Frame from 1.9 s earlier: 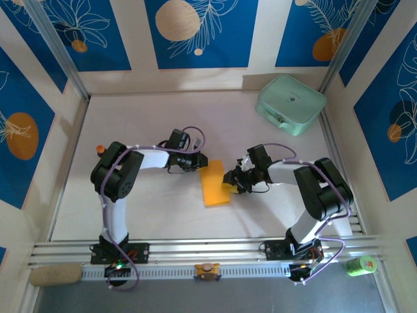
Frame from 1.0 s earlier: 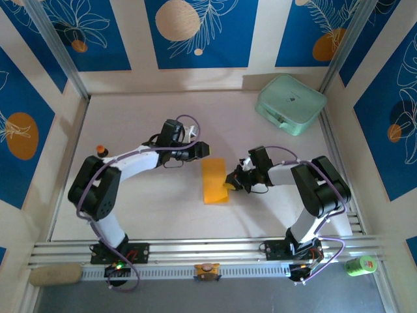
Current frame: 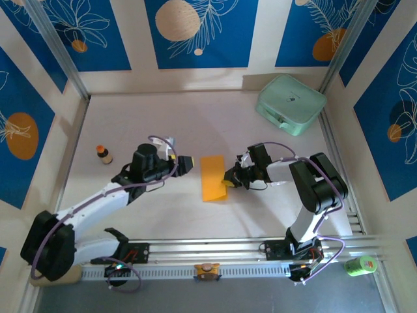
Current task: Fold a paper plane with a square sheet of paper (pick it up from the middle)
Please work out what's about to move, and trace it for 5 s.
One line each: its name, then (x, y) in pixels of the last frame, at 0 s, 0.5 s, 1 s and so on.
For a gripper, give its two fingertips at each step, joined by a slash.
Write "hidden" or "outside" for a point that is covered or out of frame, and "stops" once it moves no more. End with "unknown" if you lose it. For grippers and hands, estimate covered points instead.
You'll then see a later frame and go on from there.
orange paper sheet: (214, 179) (214, 179) (214, 179) (214, 179) (215, 178) (219, 177) (221, 176) stops
robot's left gripper: (181, 158)/(193, 160) (215, 191)/(224, 199) (217, 191)/(226, 203) (220, 191)/(225, 198) (223, 193)/(223, 194) (227, 188)/(227, 188) (228, 182)/(229, 183) (229, 181)/(229, 182) (228, 181)/(228, 182) (222, 180)/(222, 180) (216, 182)/(216, 182)
robot's right gripper: (223, 180)/(223, 181) (223, 180)/(223, 181) (223, 181)/(223, 181) (223, 181)/(223, 181) (223, 180)/(224, 181) (239, 171)/(242, 175) (244, 175)/(245, 177) (236, 184)/(236, 184) (233, 188)/(233, 188) stops

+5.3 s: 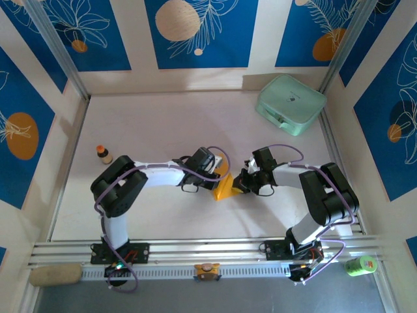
robot's right gripper: (233, 187)/(233, 187) (229, 185)/(230, 185) (230, 188)/(230, 188) (230, 188)/(230, 188) (230, 188)/(230, 188) (230, 188)/(230, 188) (230, 188)/(230, 188) (230, 188)/(230, 188) (230, 188)/(230, 188) (230, 187)/(231, 188) (223, 177)/(223, 177)

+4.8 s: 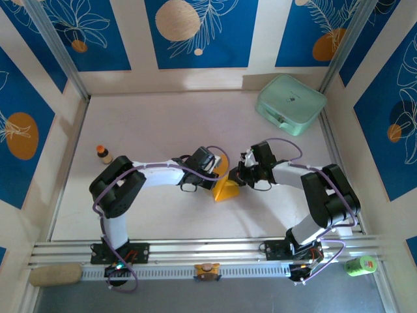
robot's left gripper: (214, 182)/(214, 182) (214, 182)/(214, 182) (214, 183)/(214, 183) (214, 183)/(214, 183) (214, 183)/(214, 183) (214, 183)/(215, 183) (214, 183)/(215, 183) (214, 183)/(215, 183) (212, 177)/(216, 178) (222, 190)/(223, 190) (225, 191)/(225, 191)

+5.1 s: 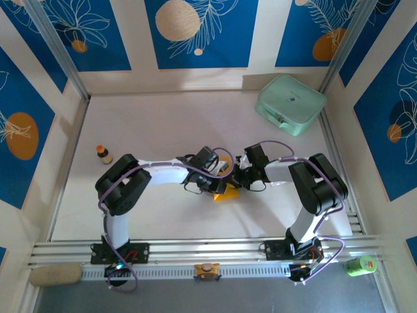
robot's left gripper: (224, 192)/(225, 192) (222, 195)/(222, 195) (216, 201)/(216, 201) (215, 199)/(215, 199) (221, 193)/(221, 193) stops
robot's right gripper: (225, 183)/(225, 183) (225, 182)/(225, 183) (225, 183)/(225, 183) (225, 183)/(225, 183) (226, 183)/(226, 183) (223, 183)/(224, 183) (230, 179)/(230, 179) (236, 171)/(236, 171) (225, 181)/(225, 181) (225, 189)/(225, 189) (225, 183)/(225, 183)

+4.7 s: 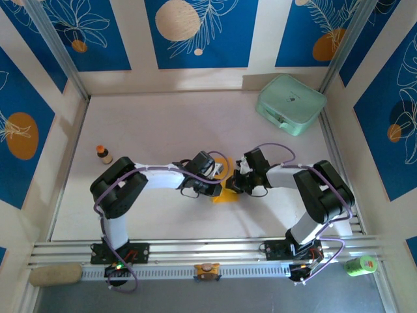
robot's left gripper: (219, 193)/(220, 193) (219, 193)/(219, 193) (218, 193)/(218, 193) (217, 193)/(218, 193) (225, 187)/(225, 187) (224, 192)/(224, 192) (215, 199)/(215, 199) (209, 204)/(209, 204) (217, 190)/(217, 190) stops
robot's right gripper: (226, 188)/(226, 188) (225, 186)/(225, 186) (234, 175)/(234, 176) (227, 178)/(227, 178) (228, 180)/(228, 180) (228, 180)/(229, 180) (229, 180)/(229, 180) (229, 180)/(229, 180) (228, 180)/(228, 180) (221, 184)/(221, 184) (232, 178)/(232, 178)

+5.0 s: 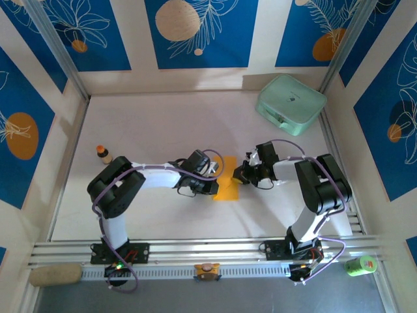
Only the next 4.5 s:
orange paper sheet: (225, 178) (225, 179) (225, 179) (225, 179) (224, 178) (223, 178) (222, 179) (228, 176) (239, 173) (249, 169)
robot's left gripper: (216, 192)/(217, 192) (216, 191)/(216, 191) (218, 184)/(219, 184) (217, 186)/(218, 186) (217, 186)/(218, 186) (217, 186)/(217, 186) (217, 187)/(217, 187) (214, 186)/(215, 186) (200, 169)/(204, 170) (179, 167)/(182, 167)
robot's right gripper: (232, 177)/(233, 177) (237, 175)/(237, 176) (232, 187)/(237, 190) (231, 192)/(238, 197) (226, 186)/(234, 191) (226, 177)/(233, 183) (229, 178)/(232, 181) (231, 178)/(231, 178) (235, 164)/(235, 164) (251, 160)/(252, 160)

